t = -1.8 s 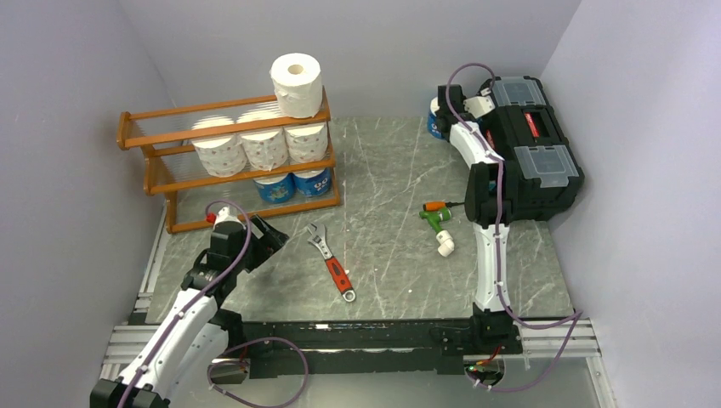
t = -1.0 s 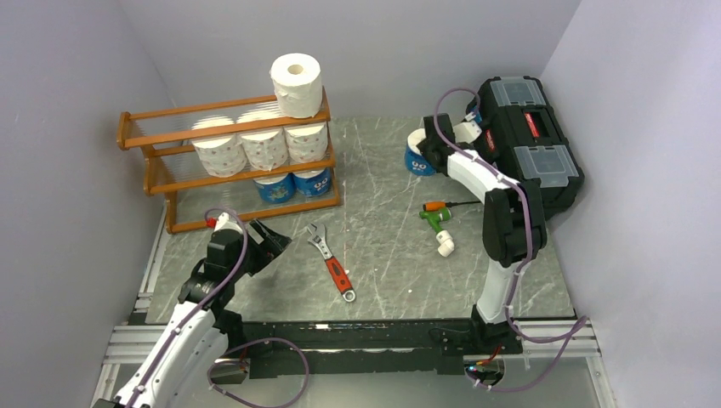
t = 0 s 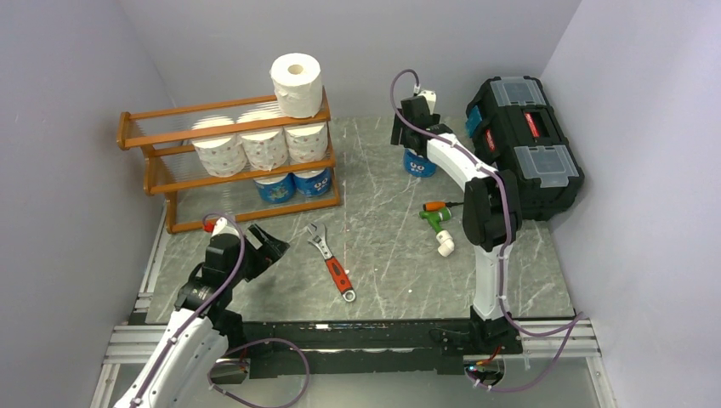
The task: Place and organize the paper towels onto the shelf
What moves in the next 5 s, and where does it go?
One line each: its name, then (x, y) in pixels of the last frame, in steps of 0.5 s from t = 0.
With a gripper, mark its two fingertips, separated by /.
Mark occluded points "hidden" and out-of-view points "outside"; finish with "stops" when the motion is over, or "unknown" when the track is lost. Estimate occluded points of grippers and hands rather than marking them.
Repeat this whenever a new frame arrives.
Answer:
blue-wrapped paper roll: (421, 154) (421, 154) (415, 164) (410, 174) (396, 201) (383, 229) (380, 238) stops
robot's left gripper: (266, 260)/(287, 244) (264, 262)/(284, 246) (263, 262)/(283, 246) (251, 255)/(273, 238) (230, 248)/(255, 228) (239, 242)/(265, 226) (266, 244)/(291, 232) (279, 243)/(305, 234) (323, 235)/(352, 232) (345, 231)/(373, 228) (350, 234)/(375, 233)
robot's right gripper: (399, 139)/(423, 142) (399, 143)/(422, 145) (407, 147)/(420, 149) (404, 165)/(417, 165) (375, 206)/(389, 202) (363, 227)/(376, 220) (361, 242)/(374, 234) (356, 236)/(386, 220) (420, 211)/(451, 220) (424, 214)/(454, 224) (427, 217)/(456, 227)

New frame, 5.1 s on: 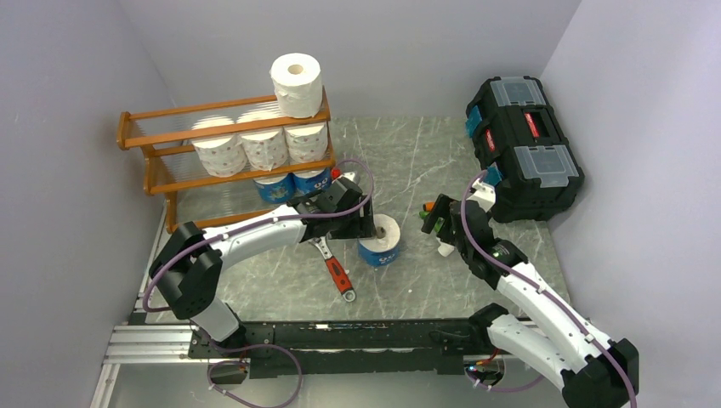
blue-wrapped paper roll: (380, 240) (380, 240) (378, 242) (355, 240) (289, 235) (250, 226) (232, 214) (231, 208) (232, 201) stops
robot's left gripper: (351, 234)/(375, 233) (354, 235)/(377, 234) (358, 235)/(373, 234) (332, 232)/(347, 231) (253, 231)/(267, 223) (219, 239)/(228, 225) (207, 229)/(213, 214) (212, 220)/(217, 205) (214, 211)/(218, 197) (217, 208)/(221, 194) (217, 210)/(224, 187)

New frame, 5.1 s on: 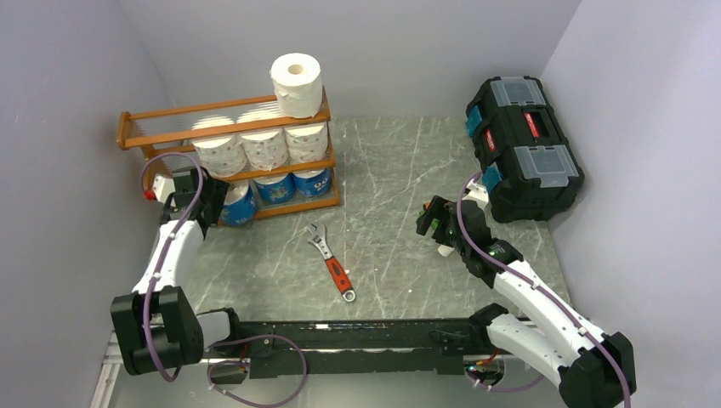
robot's left gripper: (217, 210)/(224, 186) (210, 210)/(212, 203) (230, 240)/(230, 240) (230, 228)/(230, 228) (237, 218)/(237, 218) (238, 212)/(238, 212) (237, 212)/(237, 212) (234, 232)/(237, 225) (241, 239)/(246, 230) (241, 245)/(248, 231) (241, 245)/(248, 231)
robot's right gripper: (419, 219)/(448, 229) (419, 221)/(447, 230) (417, 220)/(445, 229) (416, 221)/(444, 230) (416, 221)/(444, 231) (416, 222)/(444, 231) (409, 216)/(437, 225) (363, 173)/(392, 177) (347, 150)/(376, 150) (342, 156)/(370, 154) (334, 157)/(363, 154)

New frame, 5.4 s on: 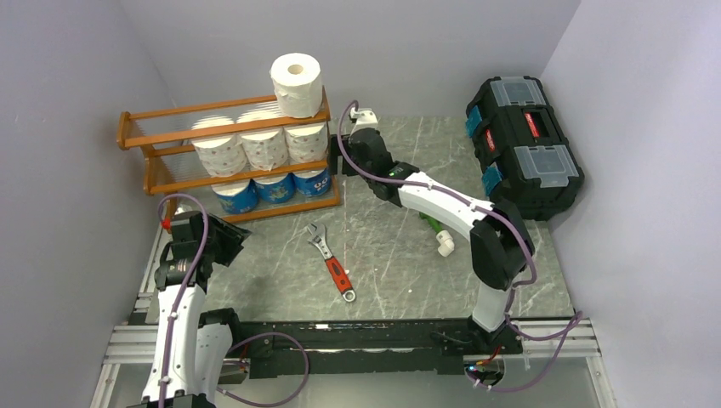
blue-wrapped paper roll: (234, 192) (234, 192) (235, 192) (242, 192) (270, 188) (306, 179) (326, 172) (337, 175) (346, 179) (355, 182) (362, 186)
wooden three-tier shelf: (231, 161) (231, 161) (231, 161) (240, 161) (273, 158) (317, 148) (343, 144) (360, 147) (370, 152) (380, 157) (390, 161)
plain white paper roll: (297, 86) (297, 86) (298, 86) (307, 87) (344, 89) (393, 89) (418, 91) (434, 99) (447, 106) (459, 114) (470, 122)
dotted white paper roll: (219, 147) (219, 147) (219, 147) (227, 147) (260, 143) (302, 134) (325, 128) (339, 131) (350, 134) (361, 137) (368, 142)
dotted white paper roll: (263, 140) (263, 140) (263, 140) (271, 140) (304, 140) (346, 136) (368, 132) (381, 137) (392, 143) (403, 149) (411, 153)
dotted white paper roll: (305, 134) (305, 134) (306, 134) (314, 135) (346, 137) (387, 137) (409, 139) (422, 146) (432, 154) (442, 161) (452, 168)
blue-wrapped paper roll: (274, 184) (274, 184) (274, 184) (281, 184) (309, 184) (345, 180) (363, 176) (375, 181) (384, 186) (393, 190) (400, 196)
blue-wrapped paper roll: (312, 177) (312, 177) (313, 177) (320, 178) (347, 180) (383, 180) (401, 181) (412, 188) (421, 194) (430, 200) (437, 207)
green and white plastic tap: (439, 231) (439, 231) (439, 231) (439, 231) (439, 231) (439, 231) (440, 231) (445, 234) (452, 246) (459, 259) (465, 265)
orange-handled screwdriver: hidden hidden hidden hidden (449, 204) (449, 204) (449, 204) hidden hidden (467, 215) (473, 219)
robot's left gripper: (241, 245)/(248, 232) (241, 247)/(249, 234) (241, 247)/(249, 234) (242, 248)/(249, 235) (239, 248)/(246, 235) (237, 240)/(243, 226) (229, 210)/(234, 195) (223, 183)/(229, 167) (227, 155)/(236, 139) (247, 143)/(259, 127) (262, 138)/(277, 118)
robot's right gripper: (328, 160)/(355, 156) (328, 159)/(349, 156) (331, 156)/(333, 156) (337, 156)/(339, 156) (368, 160)/(370, 160) (412, 163)/(414, 163) (429, 166)/(430, 166) (441, 175)/(443, 176) (455, 184)/(457, 185) (461, 191)/(462, 192) (464, 197)/(473, 201)

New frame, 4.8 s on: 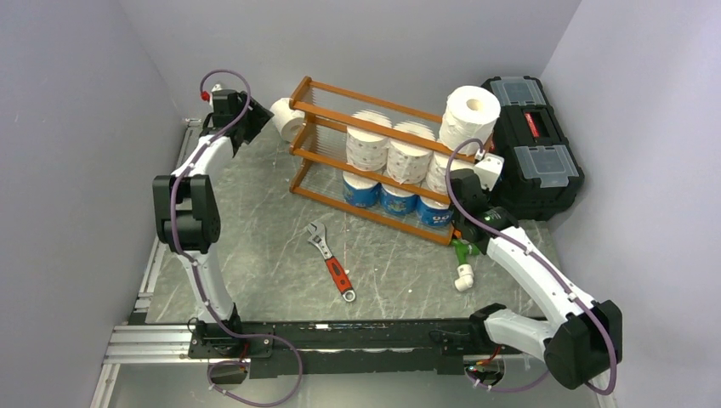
plain white paper roll: (290, 118) (290, 118) (290, 118) (290, 118) (290, 118) (290, 118) (289, 119) (276, 125) (258, 165) (263, 205) (270, 224)
robot's left gripper: (259, 129)/(271, 115) (268, 144)/(279, 120) (277, 141)/(286, 117) (255, 121)/(278, 108) (264, 131)/(284, 114) (276, 120)/(296, 104) (279, 129)/(295, 117) (266, 134)/(279, 124) (247, 174)/(262, 162) (247, 220)/(264, 209) (247, 227)/(273, 212)
robot's right gripper: (467, 198)/(469, 198) (461, 188)/(490, 202) (459, 185)/(492, 200) (458, 186)/(492, 199) (454, 186)/(487, 199) (451, 187)/(485, 199) (450, 187)/(483, 198) (450, 185)/(483, 197) (448, 185)/(480, 197) (434, 190)/(464, 197) (395, 207)/(424, 207)

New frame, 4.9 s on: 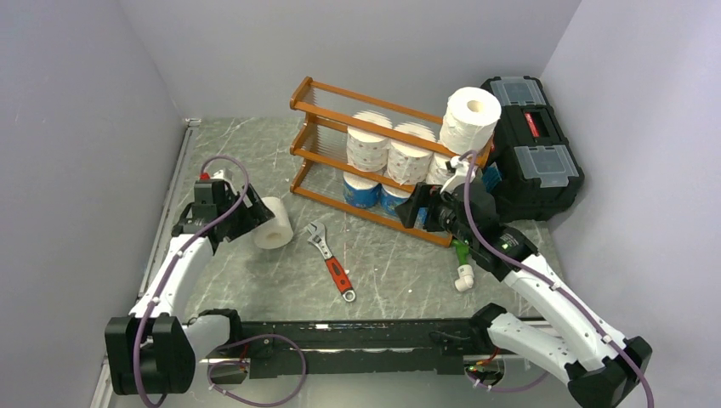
plain white paper roll: (270, 223) (270, 228) (270, 228) (274, 225) (276, 220) (278, 196) (291, 153) (348, 110) (380, 89) (402, 81) (421, 96)
robot's left gripper: (249, 228)/(273, 215) (242, 223)/(268, 206) (247, 222)/(274, 207) (256, 220)/(277, 210) (256, 215)/(277, 208) (254, 189)/(277, 190) (266, 142)/(290, 153) (328, 95)/(351, 112) (363, 74)/(384, 92) (385, 64)/(404, 82) (407, 80)/(425, 101)
robot's right gripper: (397, 208)/(426, 208) (390, 208)/(419, 206) (387, 211)/(416, 208) (389, 210)/(417, 207) (391, 208)/(420, 205) (389, 208)/(418, 204) (420, 197)/(451, 195) (444, 205)/(475, 209) (442, 222)/(472, 224) (442, 228)/(471, 229) (441, 228)/(470, 229)

